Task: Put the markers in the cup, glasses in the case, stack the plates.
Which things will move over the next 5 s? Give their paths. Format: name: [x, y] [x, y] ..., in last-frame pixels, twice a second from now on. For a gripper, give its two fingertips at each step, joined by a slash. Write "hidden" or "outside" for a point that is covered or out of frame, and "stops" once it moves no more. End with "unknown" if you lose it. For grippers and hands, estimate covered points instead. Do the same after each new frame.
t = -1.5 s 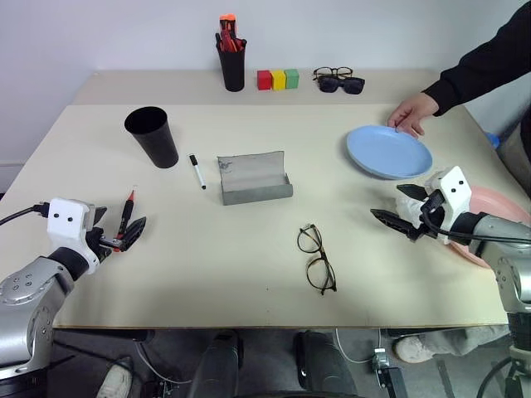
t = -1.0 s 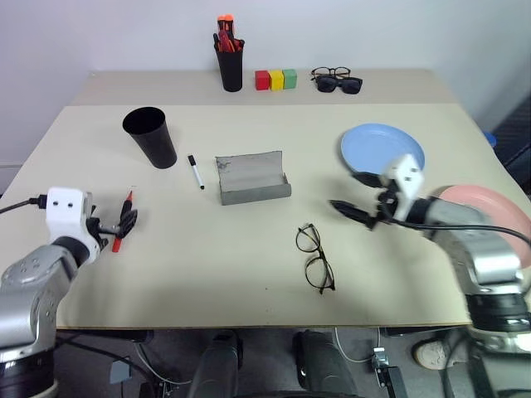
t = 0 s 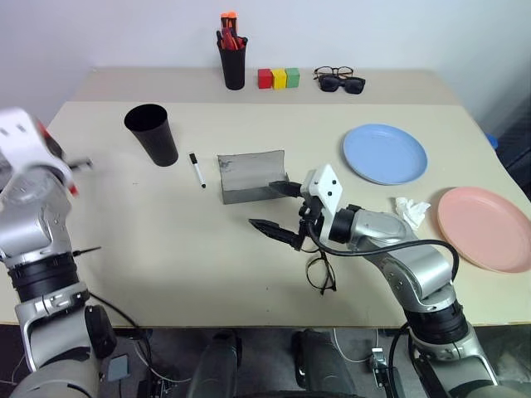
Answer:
red and black pen: [55, 154] hidden hidden [156, 130] [156, 130] hidden [156, 130] stops
white marker with black cap: [196, 172] [196, 172] [196, 172] [196, 172] hidden [197, 85] [126, 77] [149, 122] hidden hidden hidden
gray glasses case: [251, 177] [251, 177] [251, 177] [251, 177] [251, 177] [251, 177] [251, 177] [251, 177] [251, 177] [246, 175] [243, 201]
left gripper: [45, 138]/[55, 138] [75, 131]/[107, 132] [106, 125]/[159, 126] [155, 154]/[194, 153] [184, 167]/[194, 166] [192, 95]/[202, 95] [125, 86]/[133, 85] [113, 102]/[149, 100] [241, 154]/[261, 177] [246, 187]/[256, 197] [242, 212]/[249, 226]
right gripper: [248, 220]/[268, 184] [242, 216]/[262, 179] [236, 211]/[256, 175] [231, 211]/[251, 173] [232, 210]/[251, 172] [231, 210]/[251, 172] [220, 204]/[241, 164] [222, 176]/[248, 142] [276, 187]/[298, 151] [298, 198]/[321, 164] [316, 237]/[336, 213]

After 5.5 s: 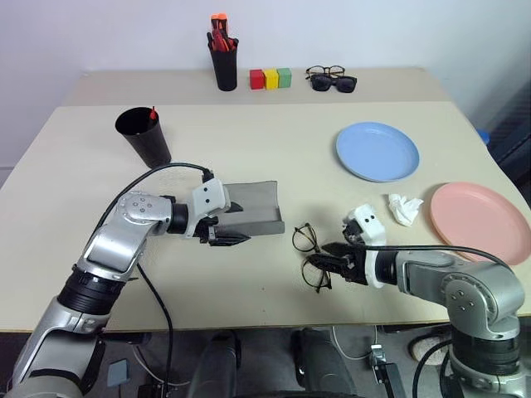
gray glasses case: [243, 211] [243, 211] [243, 211] [244, 213] [244, 215] [245, 221] [248, 232] stops
tortoiseshell round eyeglasses: [315, 258] [316, 220] [245, 201] [244, 209] [243, 217] [242, 222] hidden hidden hidden hidden hidden
blue plate: [381, 153] [381, 153] [381, 153] [381, 153] [381, 153] [381, 153] [383, 152] [413, 157] [496, 196] [494, 227] [494, 227]
left gripper: [244, 209]/[251, 237] [197, 205]/[213, 228] [178, 211]/[197, 231] [202, 199]/[216, 213] [225, 187]/[234, 196] [238, 186]/[244, 193] [238, 203]/[244, 213] [257, 193]/[263, 202] [281, 197]/[287, 206] [272, 197]/[278, 206] [240, 192]/[246, 199]
right gripper: [306, 258]/[321, 247] [317, 217]/[322, 212] [244, 197]/[248, 192] [266, 203]/[275, 189] [288, 209]/[302, 187] [313, 205]/[329, 181] [352, 177]/[361, 167] [385, 177]/[389, 171] [455, 207]/[460, 200] [397, 214]/[407, 206] [456, 202]/[465, 197]

